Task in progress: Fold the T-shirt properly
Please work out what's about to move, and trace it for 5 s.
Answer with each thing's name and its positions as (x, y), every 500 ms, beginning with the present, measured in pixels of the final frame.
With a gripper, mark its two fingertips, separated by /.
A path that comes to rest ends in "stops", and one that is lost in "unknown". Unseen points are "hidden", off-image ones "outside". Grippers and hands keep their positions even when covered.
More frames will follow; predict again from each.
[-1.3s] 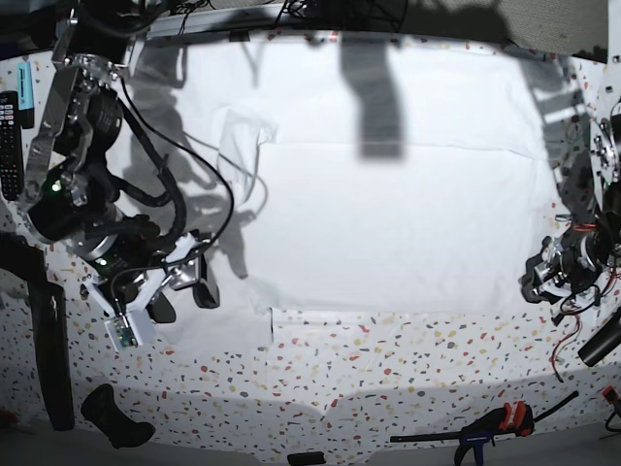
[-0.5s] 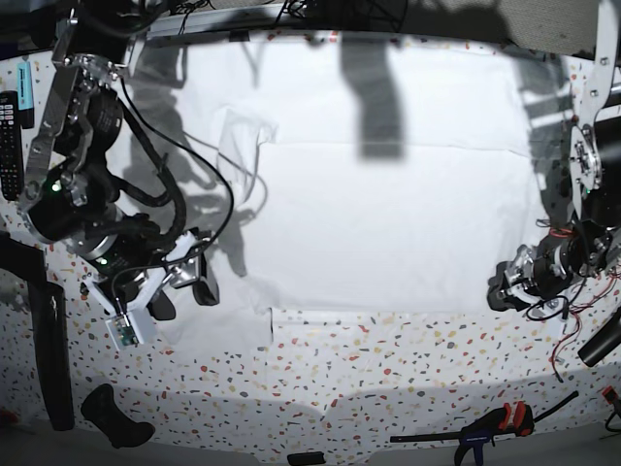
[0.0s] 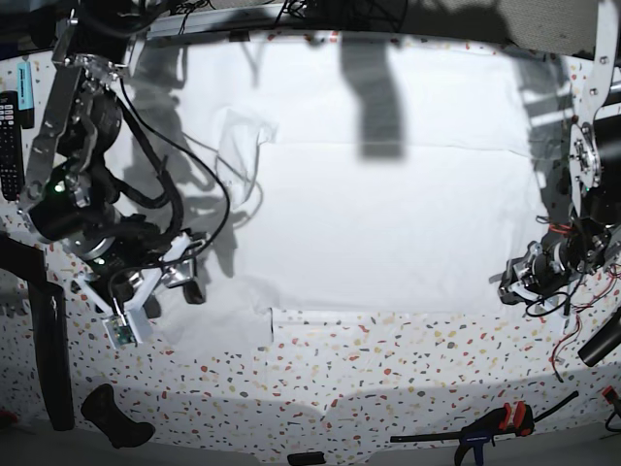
robot's right gripper: (198, 319)/(159, 334) (148, 340)/(116, 344) (169, 300)/(144, 312) (175, 284)/(163, 313) (180, 271)/(166, 298) (161, 307)/(134, 312) (174, 285)/(151, 302) (142, 295)/(128, 322) (146, 267)/(150, 298) (162, 267)/(164, 287) (158, 279)/(158, 280)

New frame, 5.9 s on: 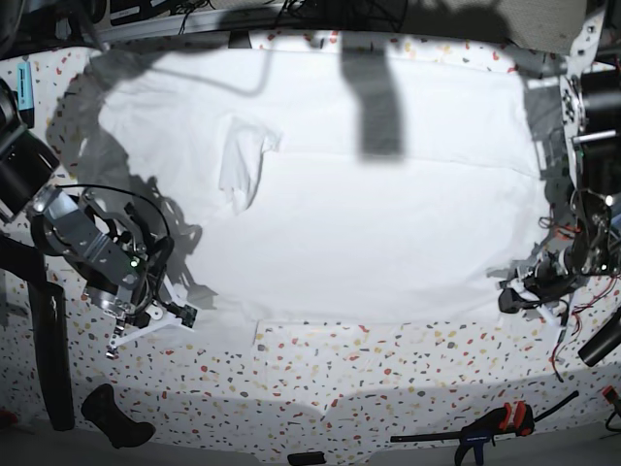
white T-shirt: (319, 188) (312, 179) (310, 163) (306, 148) (299, 134) (298, 132) stops
robot's left gripper: (499, 310)/(498, 310) (511, 292)/(510, 291) (504, 282)/(503, 282) (509, 247)/(508, 246) (510, 208)/(509, 208) (510, 198)/(509, 197) (510, 198)/(509, 197) (510, 198)/(509, 197) (530, 180)/(514, 168) (533, 207)/(515, 197) (533, 207)/(515, 197)
robot's right gripper: (141, 307)/(140, 308) (132, 298)/(132, 299) (103, 250)/(103, 251) (99, 207)/(99, 208) (97, 158)/(97, 159) (100, 130)/(100, 131) (104, 128)/(103, 128) (102, 126)/(101, 127) (107, 112)/(92, 141) (151, 173)/(121, 196) (133, 222)/(104, 236)

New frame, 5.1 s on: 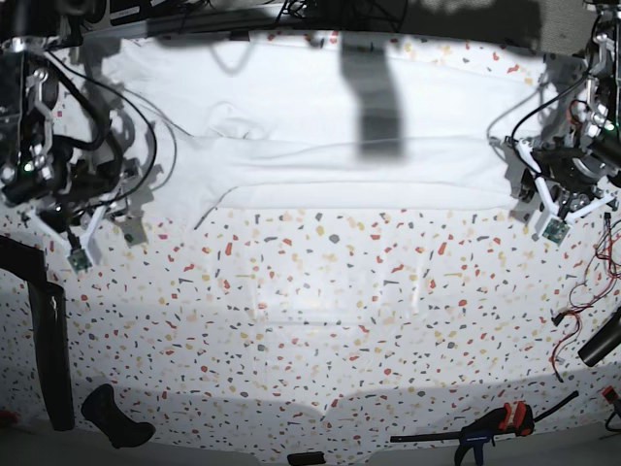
white T-shirt: (297, 129) (297, 129) (297, 129) (297, 128) (296, 121) (292, 111) stops
robot's left gripper: (533, 207)/(515, 197) (533, 207)/(515, 197) (533, 207)/(515, 197) (533, 207)/(516, 197) (533, 207)/(515, 197) (533, 205)/(516, 195) (517, 193)/(497, 182) (506, 178)/(487, 167) (491, 182)/(475, 171) (483, 179)/(482, 178) (479, 169)/(478, 167)
robot's right gripper: (128, 227)/(100, 240) (102, 215)/(79, 223) (100, 208)/(99, 208) (153, 172)/(152, 173) (145, 22)/(145, 23) (85, 47)/(84, 49) stops

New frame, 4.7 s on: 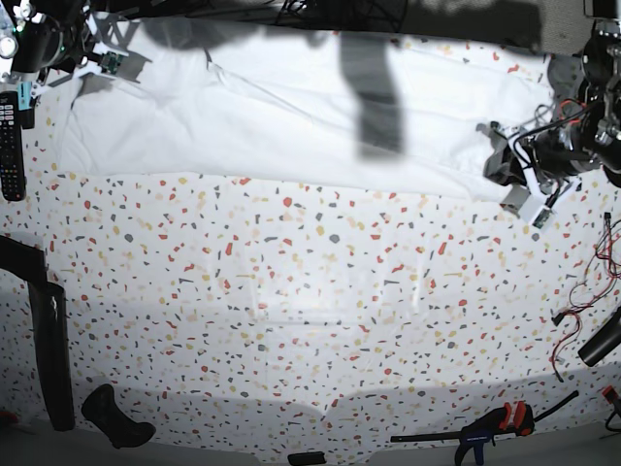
robot's left gripper: (484, 176)/(482, 174) (481, 167)/(480, 165) (498, 121)/(497, 119) (514, 115)/(512, 113) (527, 96)/(521, 88) (528, 121)/(509, 95) (479, 160)/(453, 133) (463, 157)/(435, 132) (455, 136)/(428, 110) (468, 148)/(440, 122) (483, 146)/(457, 128)
robot's right gripper: (85, 47)/(84, 49) (84, 48)/(84, 50) (78, 53)/(78, 54) (67, 62)/(66, 64) (67, 61)/(67, 63) (78, 66)/(77, 68) (106, 100)/(105, 102) (101, 121)/(100, 122) (97, 133)/(76, 147) (114, 153)/(91, 170) (120, 115)/(97, 129)

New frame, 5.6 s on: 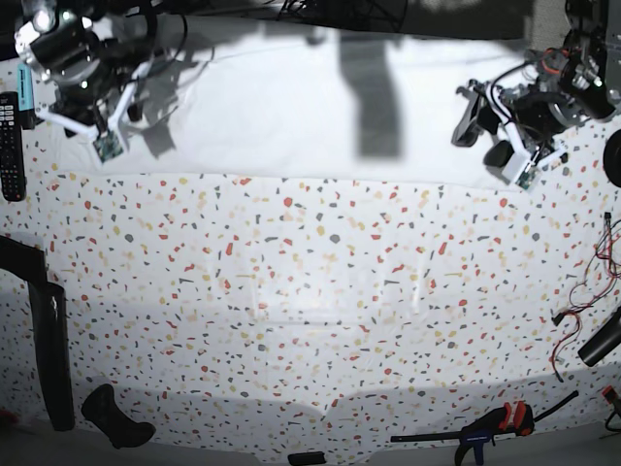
white T-shirt: (291, 104) (291, 104) (288, 128) (292, 165) (311, 192) (313, 198) (315, 204) stops
robot's left gripper: (478, 158)/(452, 139) (477, 165)/(451, 146) (466, 157)/(441, 146) (471, 200)/(448, 192) (516, 218)/(493, 212) (518, 216)/(496, 212) (549, 244)/(519, 235) (579, 222)/(551, 219) (550, 208)/(529, 210) (528, 205)/(510, 208) (521, 210)/(518, 210)
robot's right gripper: (144, 136)/(119, 151) (145, 133)/(122, 142) (141, 128)/(120, 134) (171, 174)/(150, 179) (194, 213)/(173, 219) (216, 245)/(195, 253) (220, 283)/(197, 294) (242, 228)/(219, 245) (244, 137)/(223, 154) (243, 144)/(221, 162) (243, 143)/(220, 161)

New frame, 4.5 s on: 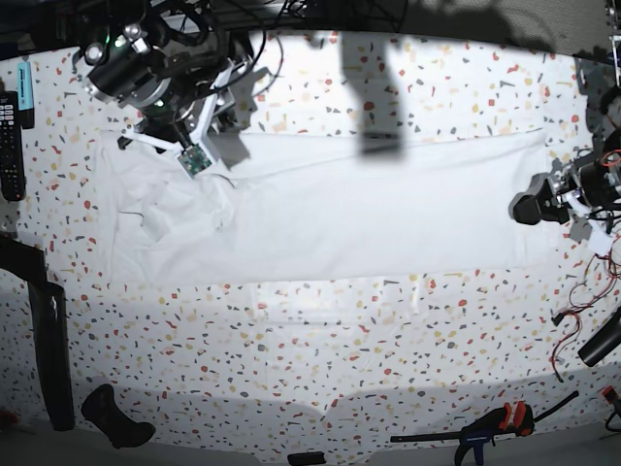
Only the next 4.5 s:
white T-shirt: (316, 208) (315, 208) (307, 214) (289, 215) (270, 216) (252, 217) (249, 216) stops
robot's left gripper: (528, 205)/(510, 208) (521, 210)/(518, 210) (490, 239)/(487, 238) (395, 255)/(391, 254) (342, 256)/(337, 254) (331, 252)/(327, 250) (312, 246)/(307, 244) (291, 254)/(261, 231) (319, 260)/(288, 235) (316, 256)/(285, 232)
robot's right gripper: (243, 144)/(221, 162) (243, 143)/(220, 161) (245, 164)/(222, 182) (294, 133)/(274, 160) (294, 133)/(274, 160) (294, 133)/(274, 161) (294, 133)/(274, 161) (290, 135)/(270, 162) (97, 232)/(72, 236) (94, 233)/(63, 230)

